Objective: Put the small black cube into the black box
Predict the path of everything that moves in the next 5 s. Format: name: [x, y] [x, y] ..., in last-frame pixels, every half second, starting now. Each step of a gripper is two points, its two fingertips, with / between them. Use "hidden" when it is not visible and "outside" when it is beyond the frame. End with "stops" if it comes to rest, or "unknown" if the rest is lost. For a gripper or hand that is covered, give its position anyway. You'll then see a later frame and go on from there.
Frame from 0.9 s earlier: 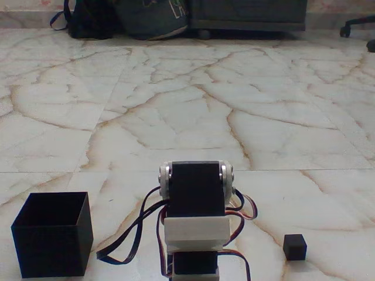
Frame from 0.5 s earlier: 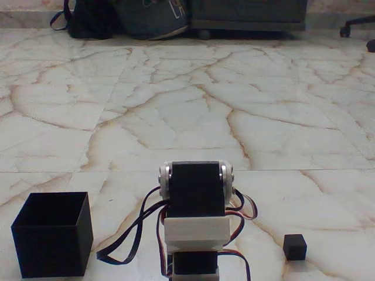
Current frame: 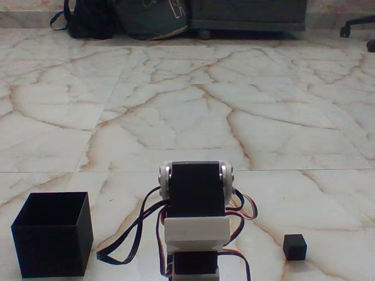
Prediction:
small black cube: [295, 247] [295, 247] [295, 247] [296, 247] [276, 234] [224, 201] [172, 169] [117, 168] [59, 187] hidden hidden
gripper: outside [207, 254]/[208, 259] [269, 226]/[270, 232] [313, 246]/[314, 252] [300, 252]/[300, 254] [270, 206]/[270, 208] [181, 160]/[181, 163] [113, 164]/[113, 166] [60, 189]/[60, 192] [59, 192]/[58, 196] [156, 180]/[155, 185]

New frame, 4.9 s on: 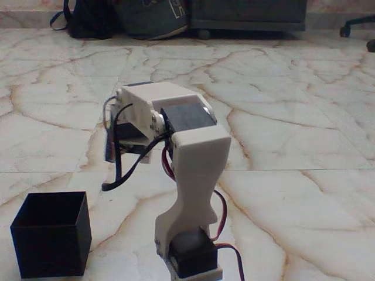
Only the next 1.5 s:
gripper: [132, 168]/[131, 173] [201, 247]/[200, 252] outside outside

